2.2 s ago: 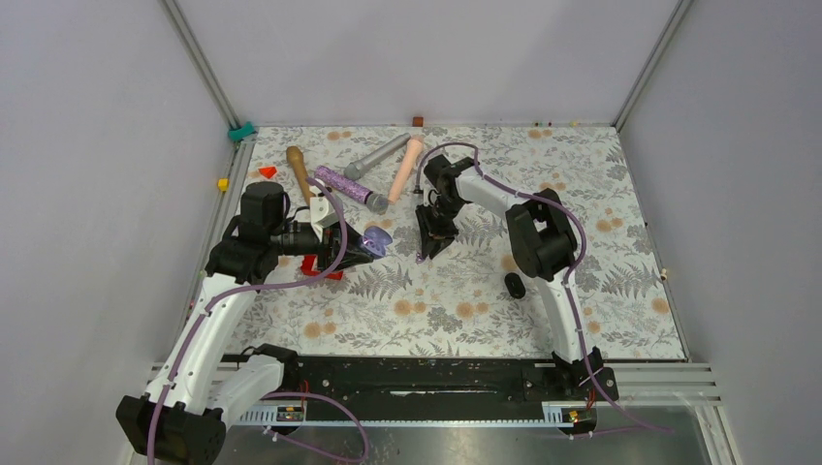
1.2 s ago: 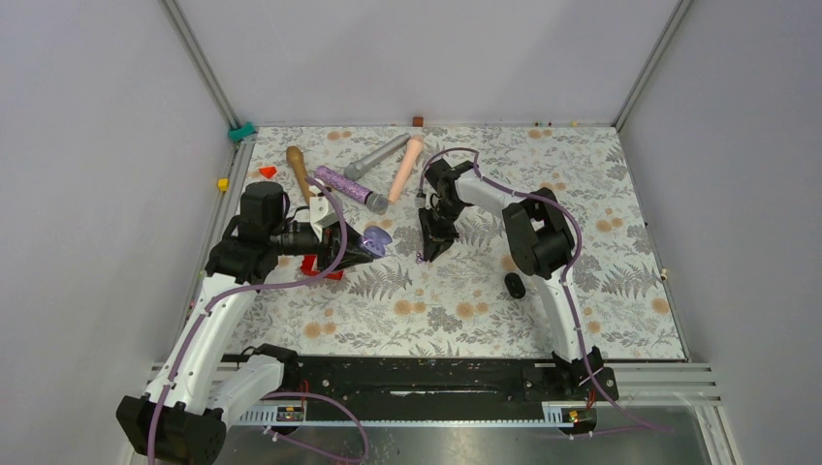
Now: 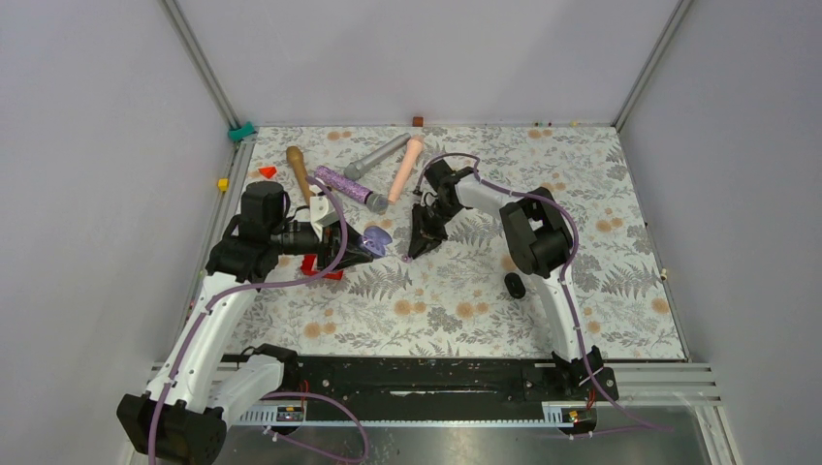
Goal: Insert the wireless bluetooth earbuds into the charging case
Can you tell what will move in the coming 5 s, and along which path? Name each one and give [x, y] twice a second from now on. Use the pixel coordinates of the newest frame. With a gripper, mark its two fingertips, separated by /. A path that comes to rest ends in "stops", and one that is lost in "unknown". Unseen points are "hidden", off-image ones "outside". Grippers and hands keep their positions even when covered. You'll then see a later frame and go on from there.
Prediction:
small purple earbud: [406, 258] [410, 258] [410, 258] [410, 258] [410, 258] [409, 255] [406, 254] [406, 250] [413, 237] [430, 213] [443, 196]
robot's right gripper: [410, 255]/[413, 256] [417, 256]/[421, 257] [419, 267]/[422, 269] [406, 272]/[409, 273] [411, 260]/[414, 261] [415, 252]/[418, 253] [411, 251]/[414, 252] [404, 250]/[404, 250] [418, 219]/[418, 219] [444, 186]/[444, 186] [451, 188]/[451, 188]

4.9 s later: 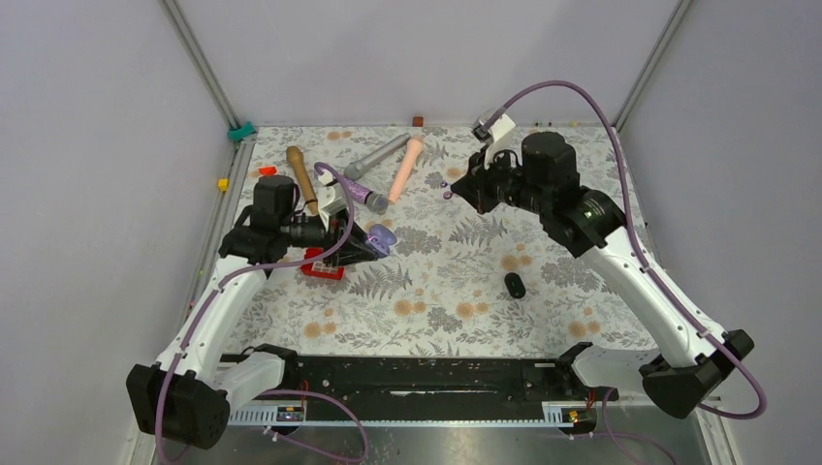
small purple earbud: [446, 191] [419, 228] [406, 248] [405, 245] [403, 242] [394, 246] [391, 248] stops
robot's right gripper: [452, 185]/[452, 185] [423, 222]/[423, 222] [408, 240]/[408, 240] [409, 236]/[409, 236] [407, 235]/[407, 235] [398, 244]/[398, 244] [396, 244]/[396, 244] [396, 245]/[396, 245] [395, 246]/[395, 246] [392, 249]/[392, 249] [397, 250]/[400, 246]

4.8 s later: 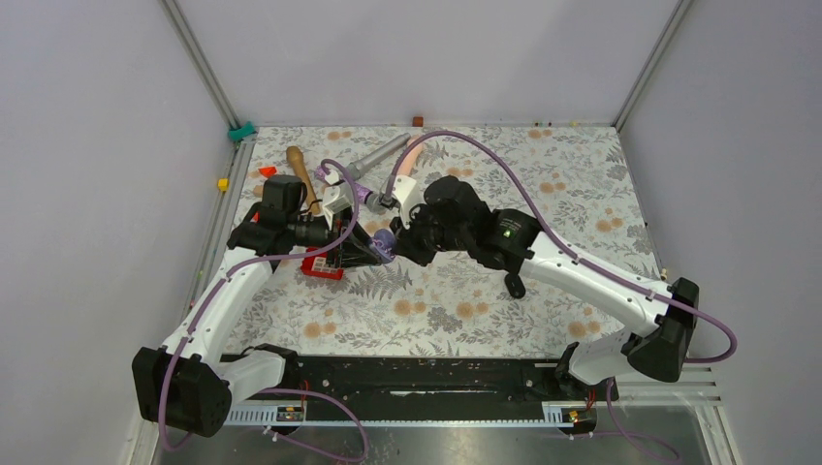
lavender earbud charging case: [383, 245] [384, 245] [384, 245] [383, 244] [384, 244] [384, 245] [382, 250] [401, 243] [425, 235] [431, 227] [430, 225]
robot's left gripper: [382, 251]/[382, 259] [382, 250]/[382, 259] [382, 250]/[382, 259] [382, 250]/[382, 259] [382, 250]/[382, 259] [382, 251]/[382, 259] [382, 253]/[382, 261] [385, 237]/[386, 245] [423, 241]/[426, 247] [427, 233]/[433, 235] [420, 229]/[436, 233]
robot's right gripper: [393, 249]/[393, 248] [399, 248]/[402, 245] [400, 244]/[400, 243] [396, 249]/[396, 249] [407, 233]/[407, 233] [403, 229]/[404, 229] [397, 251]/[397, 250] [454, 201]/[488, 173] [498, 220]/[535, 197] stops

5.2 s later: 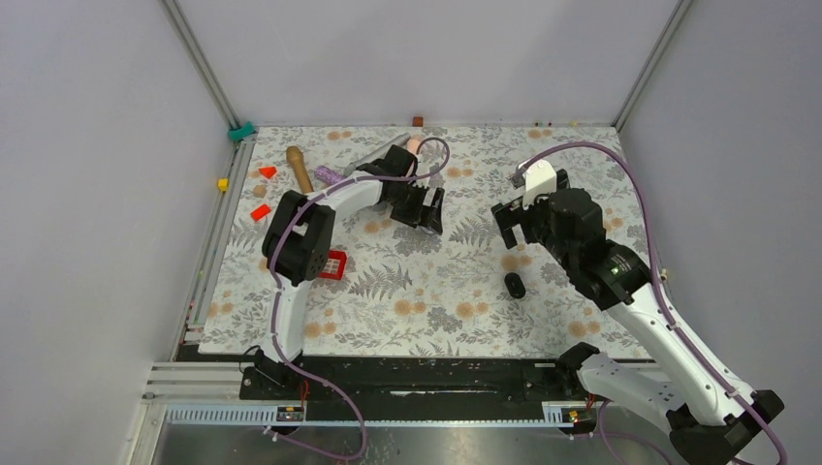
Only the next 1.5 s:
robot's left gripper: [416, 226]/[441, 231] [399, 204]/[425, 216] [327, 167]/[358, 189] [266, 170]/[312, 190]
robot's right gripper: [502, 215]/[540, 194] [507, 212]/[547, 193] [524, 205]/[568, 189] [572, 199]/[626, 183]

